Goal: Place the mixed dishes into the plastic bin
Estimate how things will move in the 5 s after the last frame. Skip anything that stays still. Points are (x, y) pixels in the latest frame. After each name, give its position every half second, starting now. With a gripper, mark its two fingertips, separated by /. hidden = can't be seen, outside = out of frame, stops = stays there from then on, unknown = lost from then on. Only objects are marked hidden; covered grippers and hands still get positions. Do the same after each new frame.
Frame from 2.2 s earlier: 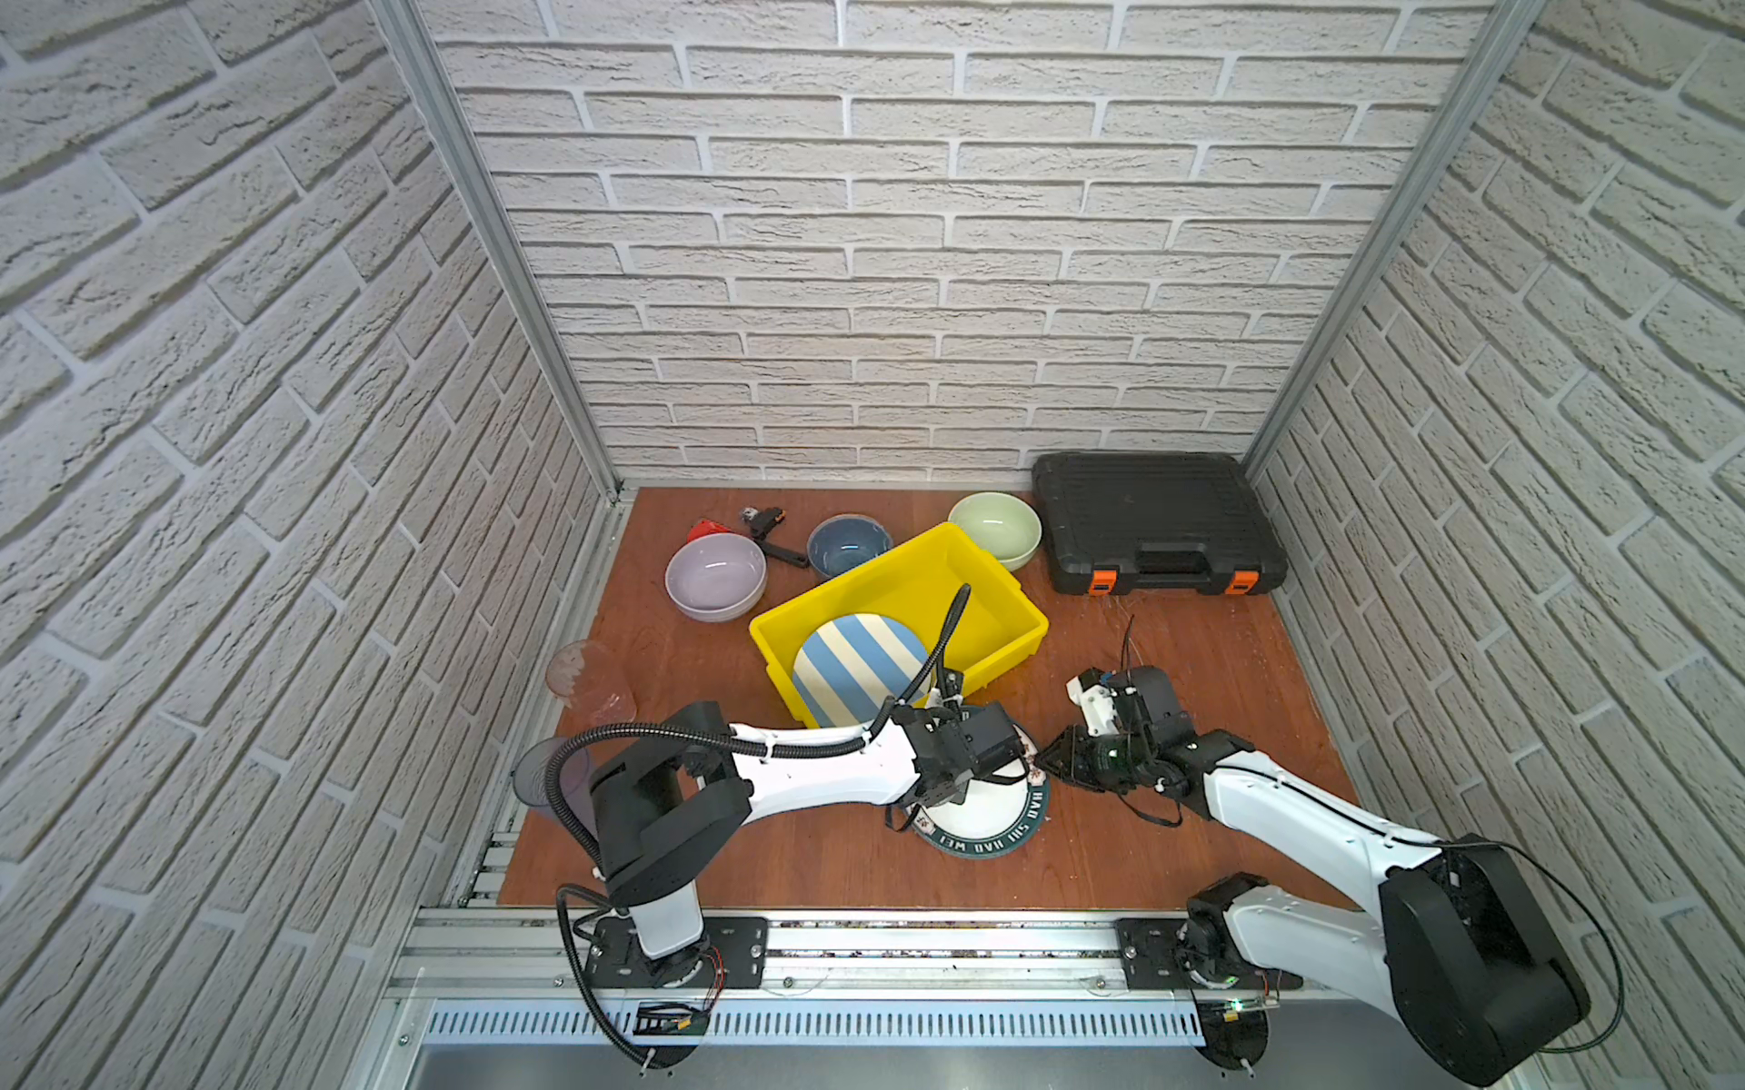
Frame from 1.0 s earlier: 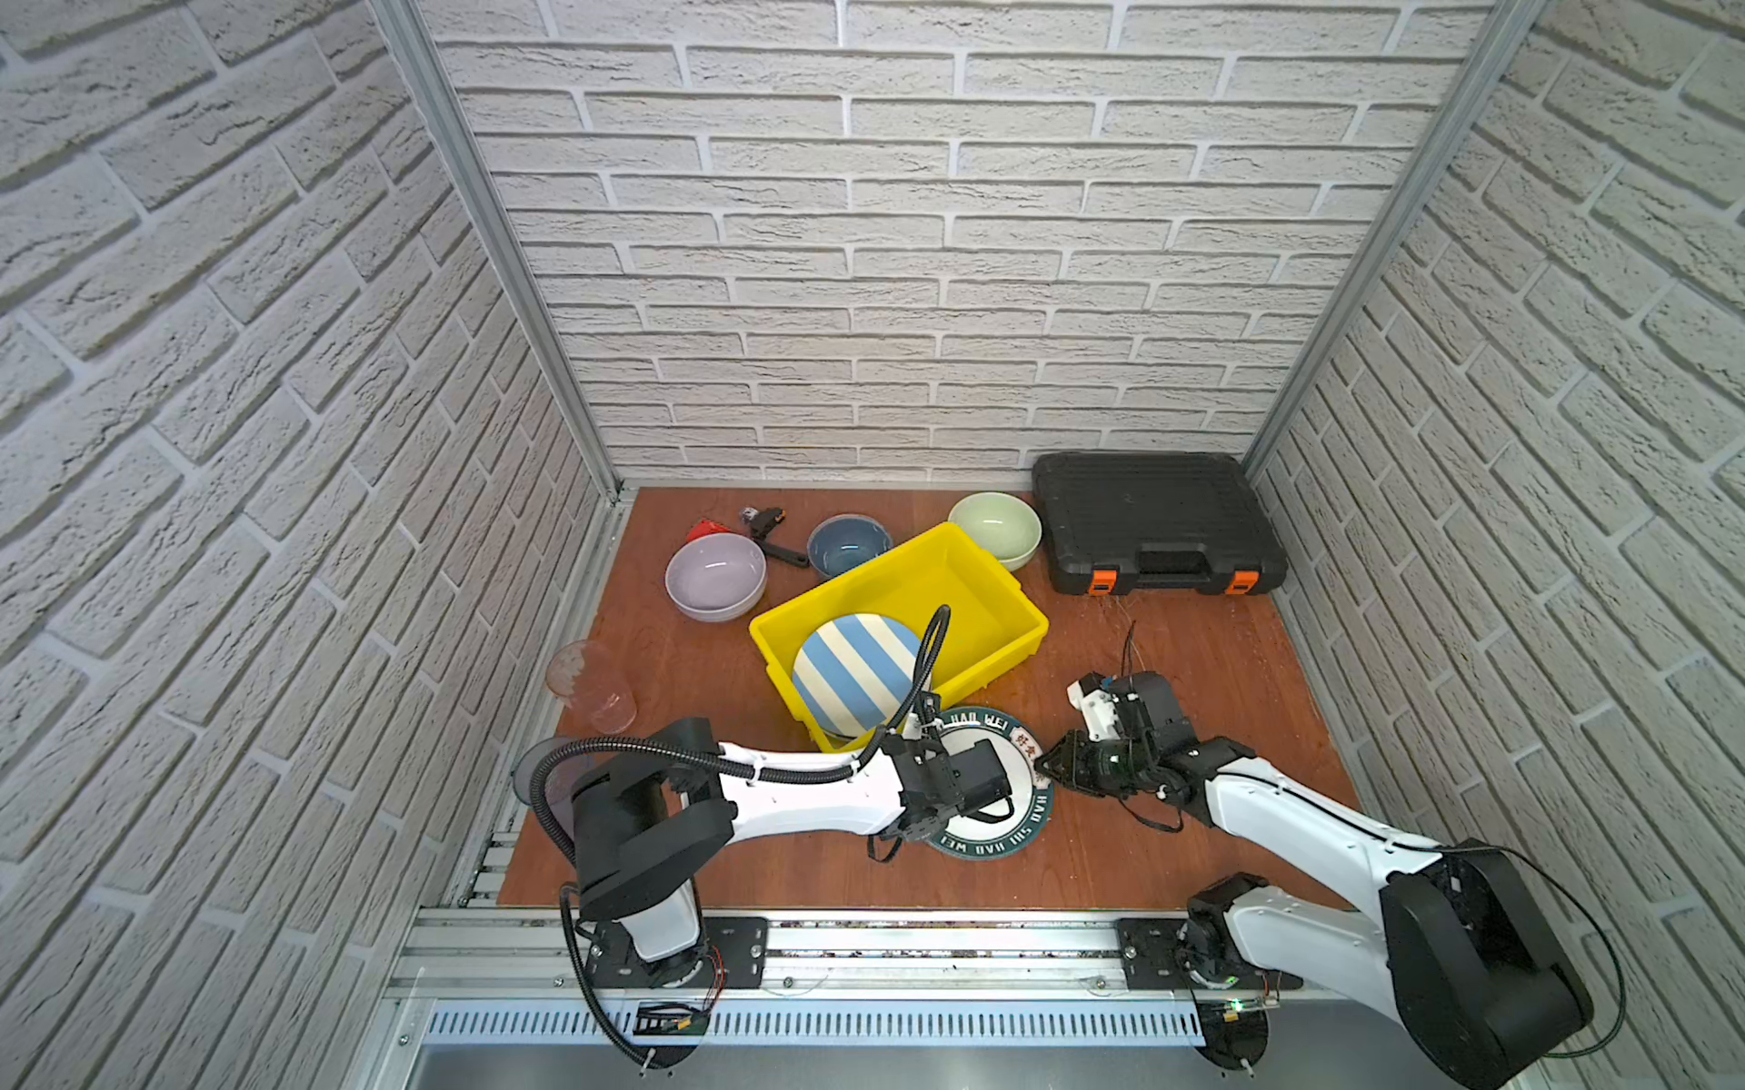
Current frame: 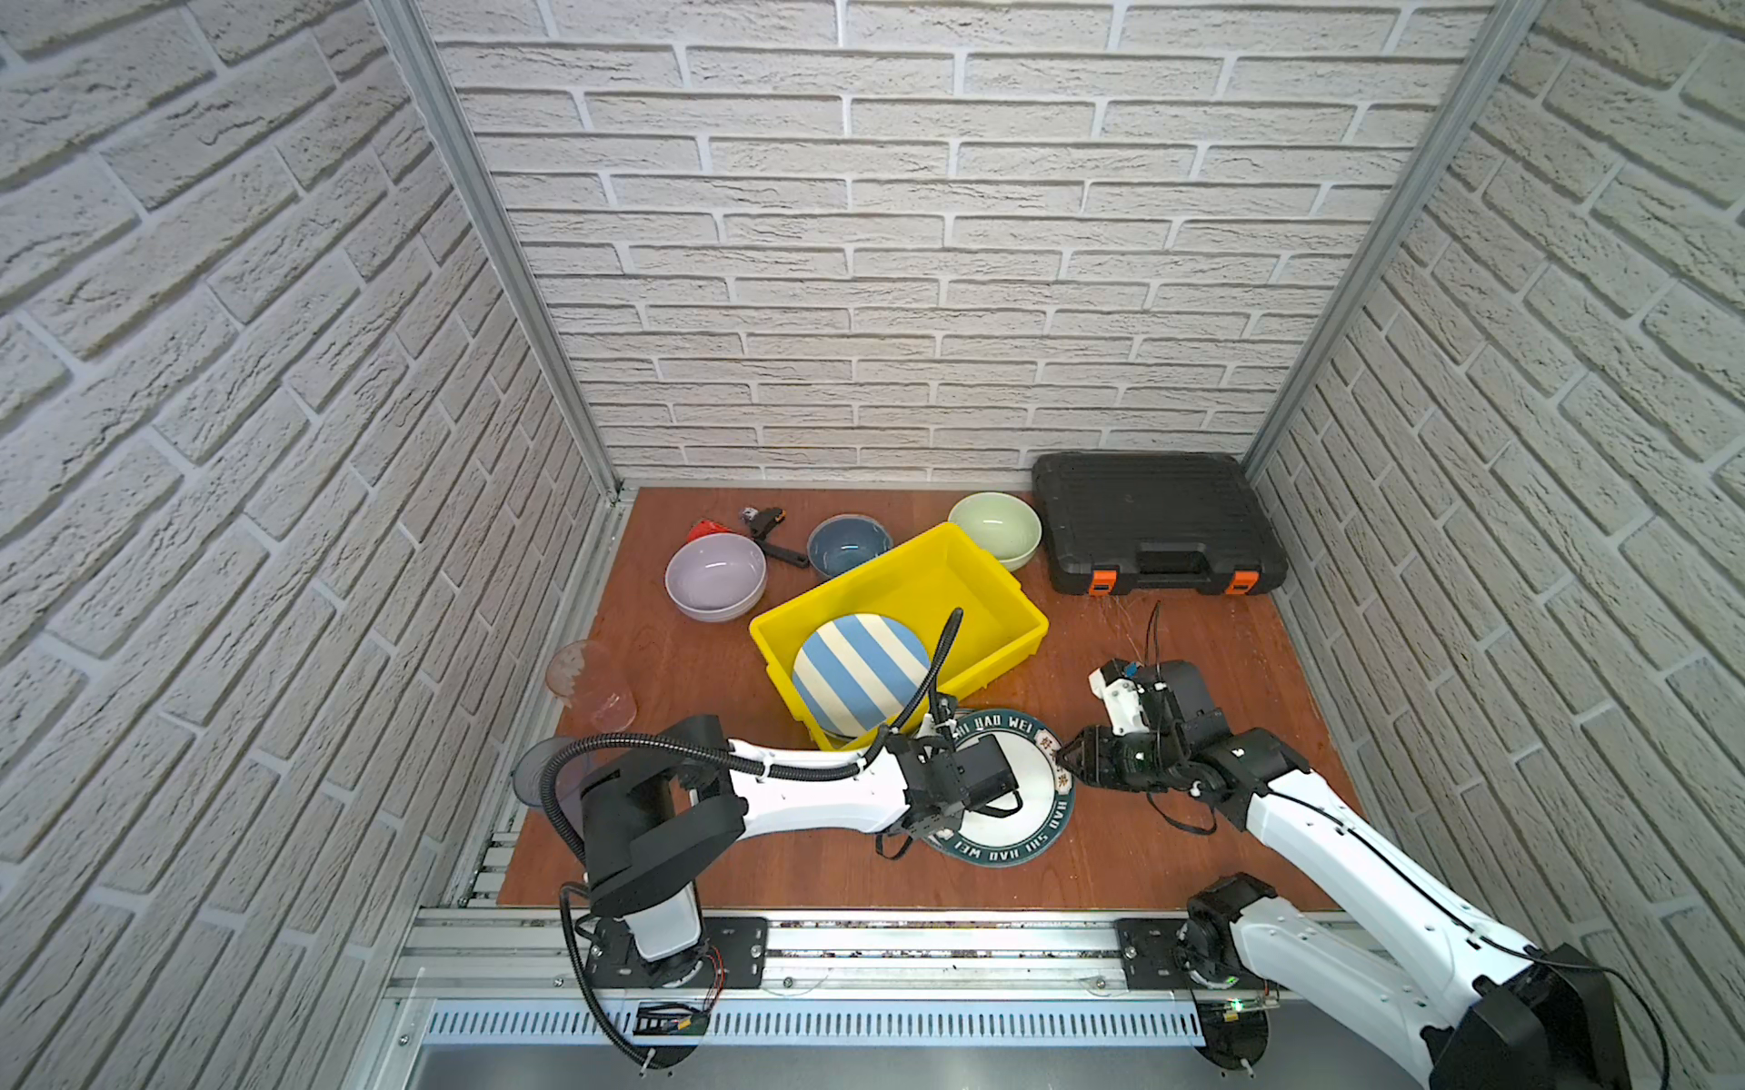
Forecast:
white plate with green lettered rim: (998, 788) (998, 788) (995, 788) (990, 785) (995, 785) (1002, 774) (989, 717) (944, 637) (911, 639) (883, 649) (873, 653)
robot's left gripper: (921, 784)/(932, 786) (921, 783)/(932, 785) (922, 782)/(933, 784) (917, 781)/(929, 783) (917, 751)/(942, 753) (817, 730)/(855, 726) (759, 734)/(798, 725) (761, 718)/(795, 708) (777, 705)/(804, 695) stops
robot's right gripper: (1055, 754)/(1072, 756) (1054, 755)/(1065, 757) (1043, 758)/(1053, 760) (1037, 758)/(1039, 758) (1044, 761)/(1047, 761) (1053, 744)/(1055, 745) (1041, 686)/(1043, 686) (989, 606)/(991, 607) (946, 606)/(948, 606) (925, 622)/(927, 622) (909, 628)/(912, 629)

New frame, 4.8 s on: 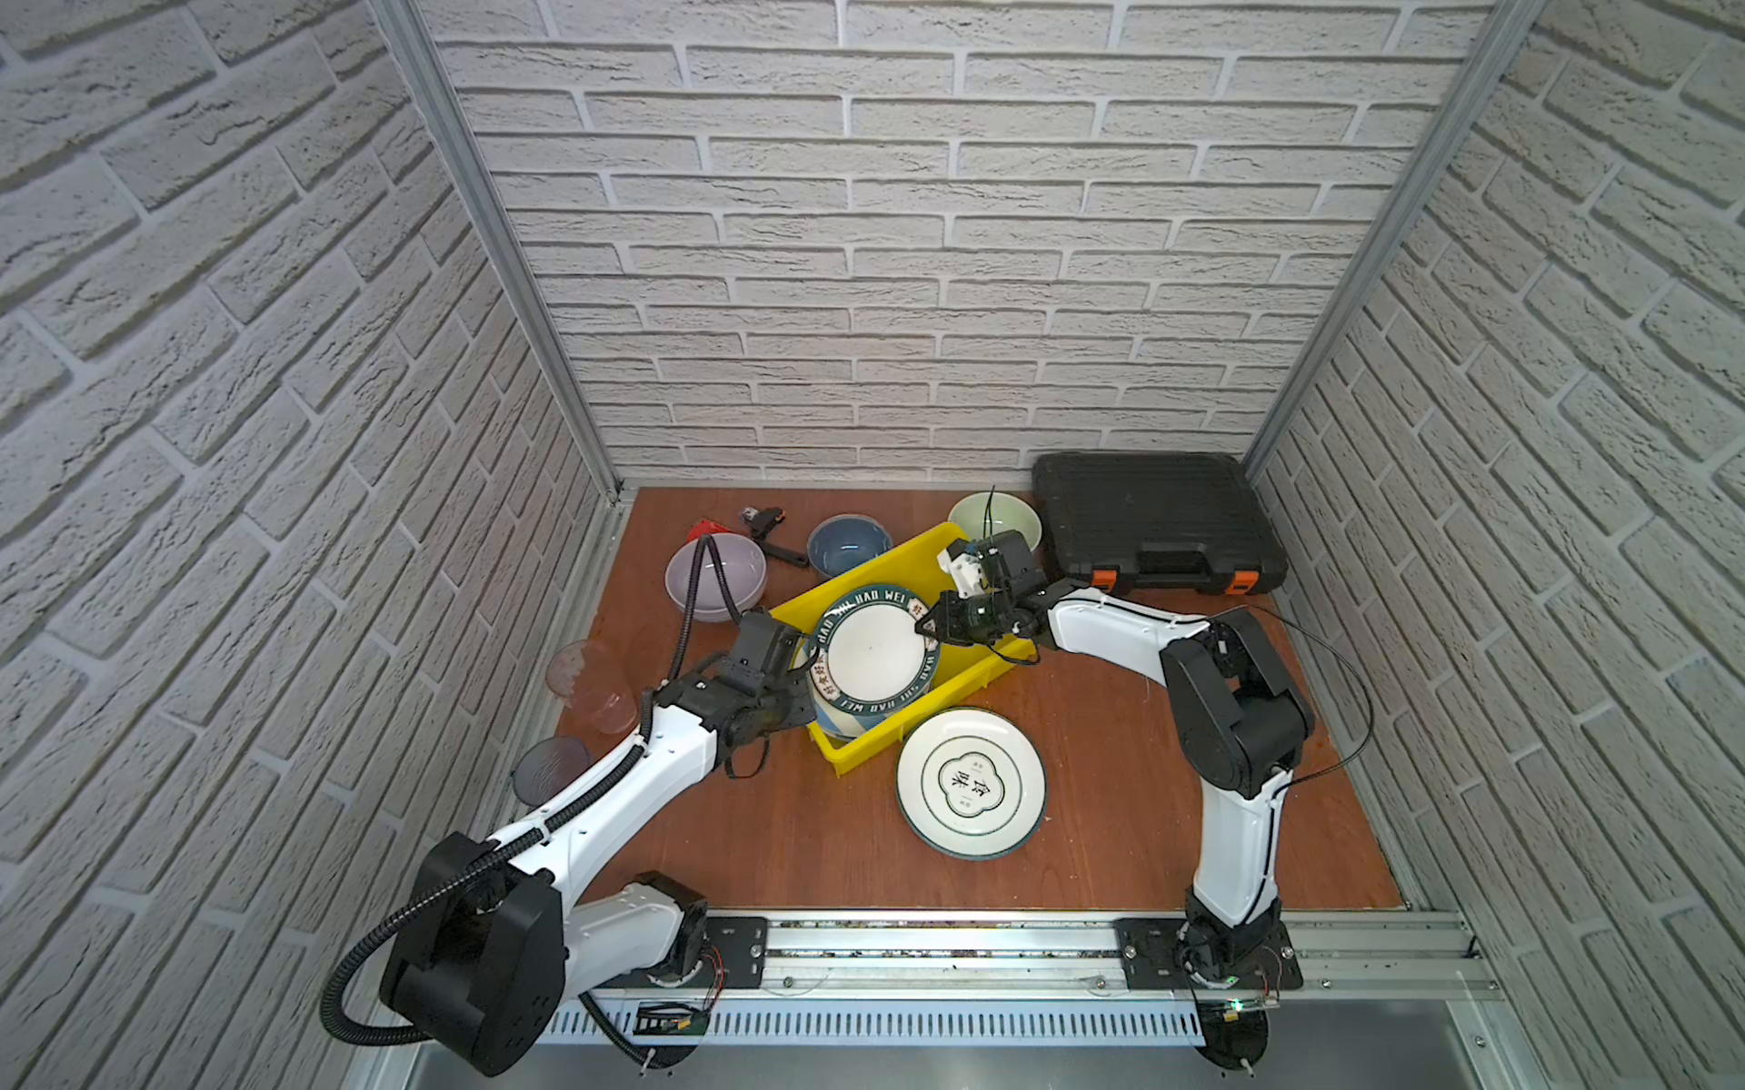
robot's left gripper: (779, 703)/(805, 694) (780, 696)/(806, 687) (780, 695)/(805, 686) (780, 694)/(805, 686) (779, 694)/(804, 686) (780, 695)/(805, 686) (780, 694)/(806, 686) (776, 690)/(806, 681) (807, 713)/(841, 711) (871, 751)/(901, 755) (895, 780)/(920, 781)
robot's right gripper: (913, 624)/(916, 624) (904, 624)/(912, 626) (900, 622)/(916, 624) (894, 636)/(921, 635) (891, 642)/(919, 640) (887, 646)/(915, 643) (890, 648)/(919, 644) (906, 619)/(936, 612) (981, 685)/(1010, 676) (1024, 734)/(1045, 732) (1030, 763)/(1048, 762)

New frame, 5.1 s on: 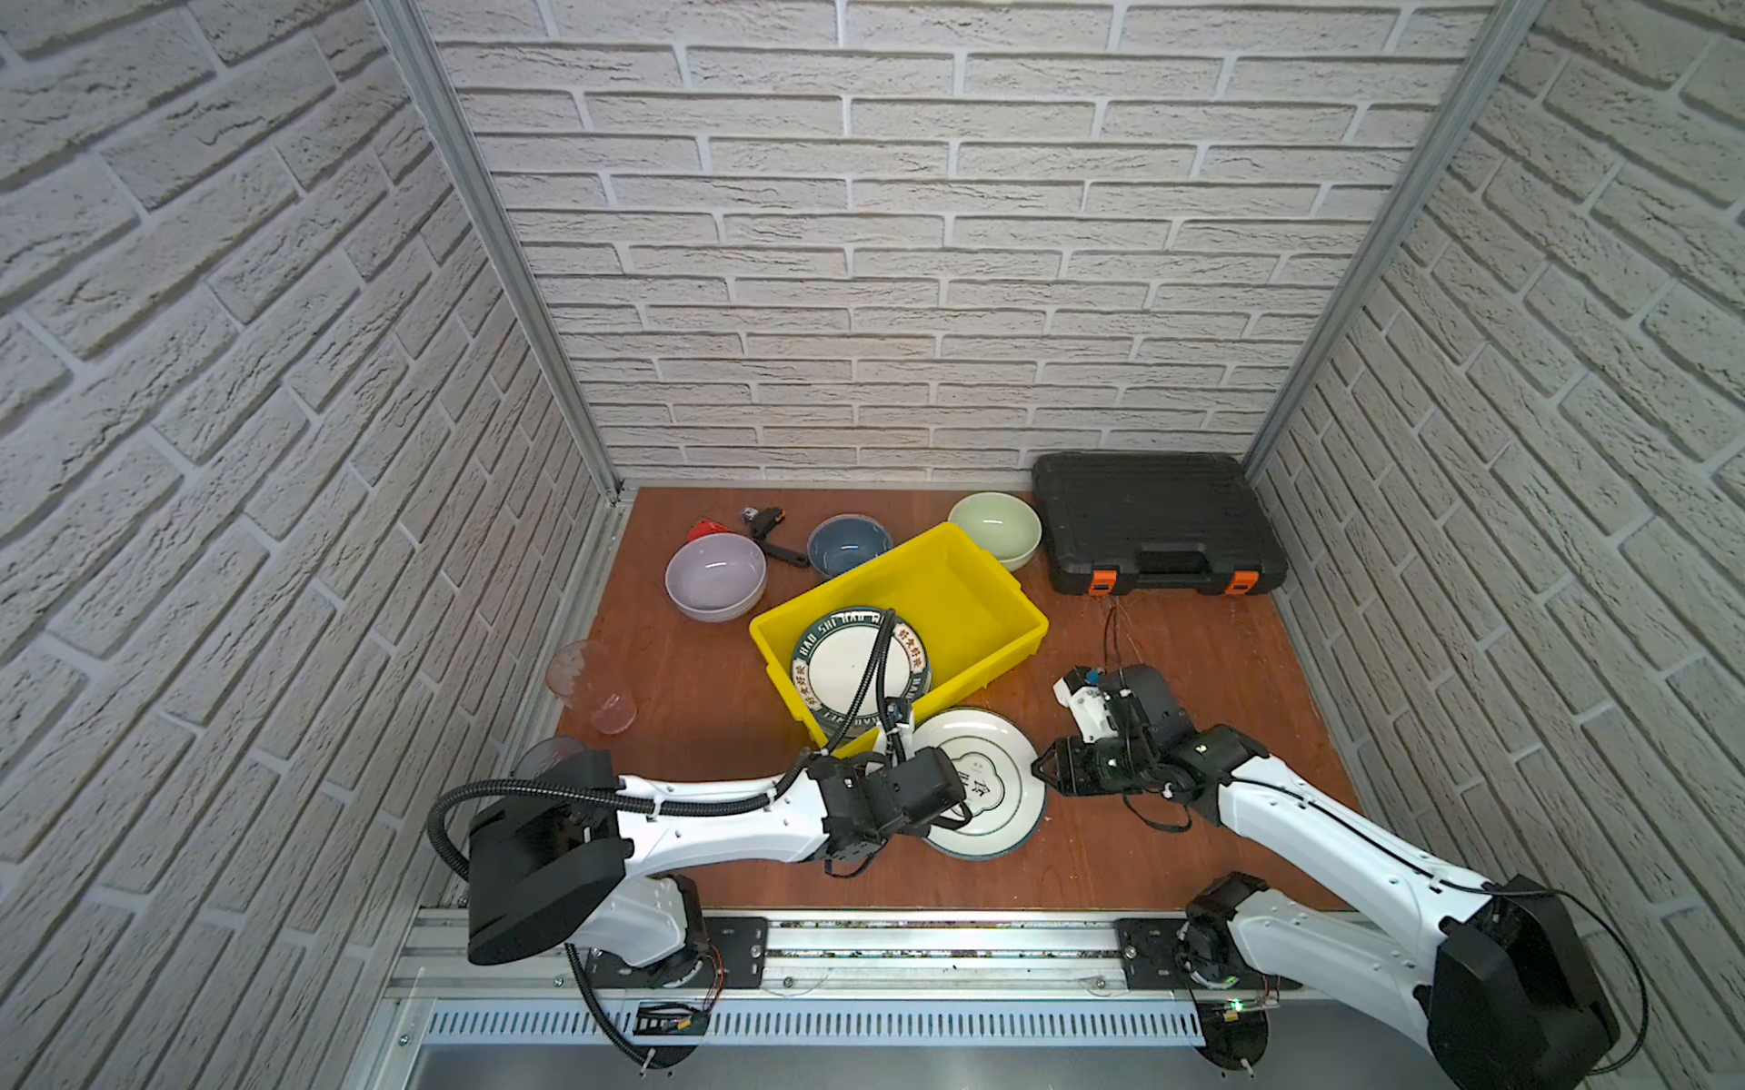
white plate with black central characters: (971, 785) (971, 785) (971, 785) (974, 782) (983, 782) (1000, 780) (1020, 782) (1027, 784) stops
robot's left gripper: (892, 784)/(917, 785) (892, 787)/(914, 788) (896, 789)/(917, 790) (900, 786)/(919, 788) (907, 776)/(926, 778) (922, 772)/(940, 774) (943, 779)/(960, 781) stops
robot's right gripper: (1031, 765)/(1048, 764) (1028, 770)/(1043, 770) (1033, 770)/(1047, 771) (1032, 772)/(1044, 773) (1041, 781)/(1049, 783) (1051, 786)/(1061, 790) (1063, 780)/(1081, 783) (1076, 762)/(1098, 765) (1083, 766)/(1102, 769) (1085, 788)/(1104, 792) (1086, 785)/(1102, 789)

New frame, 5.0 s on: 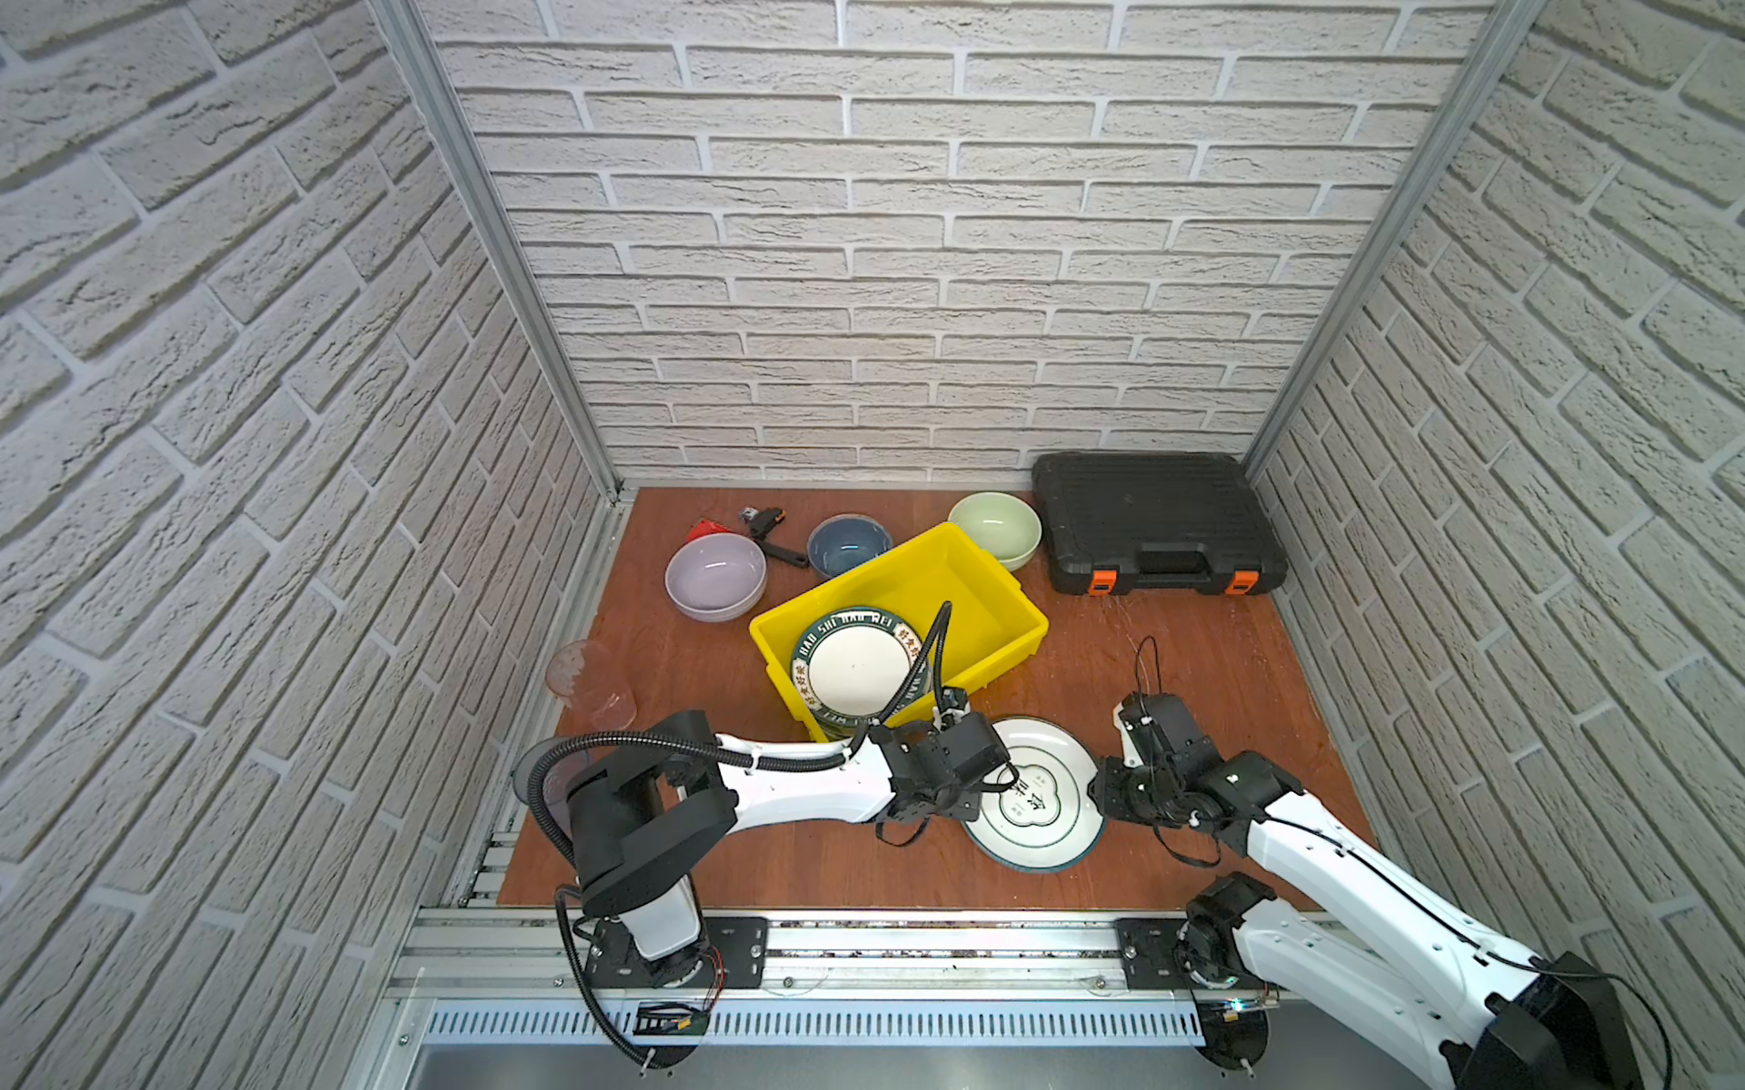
white plate with black central characters: (1033, 796) (1033, 798) (1032, 800) (1029, 800) (1028, 795) (1035, 792) (1035, 784) (1044, 768) (1032, 720) (983, 674) (928, 657)
robot's left gripper: (952, 783)/(961, 784) (953, 778)/(959, 778) (953, 776)/(958, 776) (954, 773)/(956, 773) (956, 776)/(958, 776) (960, 777)/(961, 777) (954, 778)/(957, 778) (919, 711)/(944, 710) (812, 700)/(858, 691) (770, 710)/(810, 697) (773, 705)/(809, 694)
robot's right gripper: (1086, 785)/(1102, 789) (1090, 784)/(1105, 787) (1087, 786)/(1101, 789) (1086, 783)/(1097, 786) (1082, 772)/(1097, 776) (1083, 775)/(1093, 777) (1080, 759)/(1083, 760) (1091, 745)/(1094, 745) (1097, 694)/(1100, 694) (1014, 619)/(1016, 619) (951, 599)/(953, 599)

